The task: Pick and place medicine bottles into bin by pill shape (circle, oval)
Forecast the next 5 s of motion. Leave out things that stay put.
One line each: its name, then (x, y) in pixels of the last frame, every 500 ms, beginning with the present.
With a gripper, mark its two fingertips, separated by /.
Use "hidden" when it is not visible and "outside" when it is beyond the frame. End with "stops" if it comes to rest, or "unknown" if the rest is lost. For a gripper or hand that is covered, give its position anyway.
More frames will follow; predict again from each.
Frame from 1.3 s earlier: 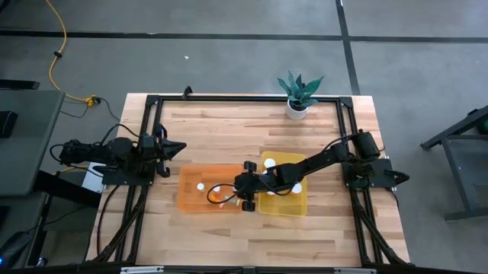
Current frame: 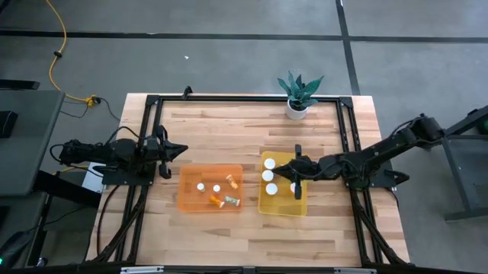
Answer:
robot's right gripper: (272, 171)/(272, 171) (272, 171)/(272, 171) (284, 167)/(284, 167) (309, 152)/(309, 152) (312, 157)/(312, 157) (310, 154)/(310, 154) (307, 153)/(307, 153) stops

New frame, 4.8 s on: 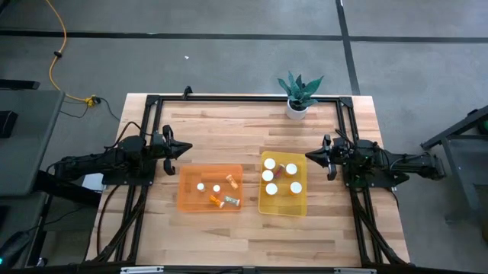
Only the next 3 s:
robot's left gripper: (192, 145)/(192, 145) (192, 146)/(192, 146) (190, 166)/(190, 166) stops

